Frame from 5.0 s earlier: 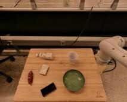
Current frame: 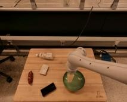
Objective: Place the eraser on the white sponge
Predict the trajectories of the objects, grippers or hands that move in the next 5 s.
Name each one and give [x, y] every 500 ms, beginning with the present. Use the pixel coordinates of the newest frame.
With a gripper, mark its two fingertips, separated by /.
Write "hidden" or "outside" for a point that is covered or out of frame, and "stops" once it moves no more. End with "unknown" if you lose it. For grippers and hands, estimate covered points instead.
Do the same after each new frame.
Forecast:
robot's right gripper: [69, 82]/[65, 68] [66, 83]/[64, 69] [65, 84]/[62, 70] [63, 85]/[60, 71] [60, 86]/[59, 72] [58, 87]/[57, 73] [57, 88]/[56, 73] [54, 89]/[54, 75] [53, 89]/[53, 75] [53, 89]/[52, 75] [52, 89]/[52, 75]

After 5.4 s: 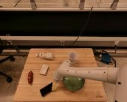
black eraser: [48, 89] [48, 87] [48, 84] [49, 82] [49, 79] [49, 77] [50, 74] [50, 72] [50, 69] [51, 67] [50, 66]
robot's right gripper: [52, 89]/[51, 76] [50, 92]/[48, 79] [49, 94]/[47, 81] [47, 91]/[46, 85] [48, 86]/[48, 85] [51, 80]/[51, 79] [51, 76]/[51, 75] [52, 72]/[52, 71] [53, 69]/[53, 69] [54, 67]/[54, 66] [52, 67]/[52, 66]

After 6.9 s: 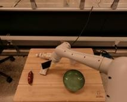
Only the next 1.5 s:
black eraser: [48, 64] [47, 64] [45, 65] [44, 66]
robot's right gripper: [50, 64]/[50, 64] [50, 64]/[50, 63] [47, 65]/[47, 64] [47, 69]/[45, 62]

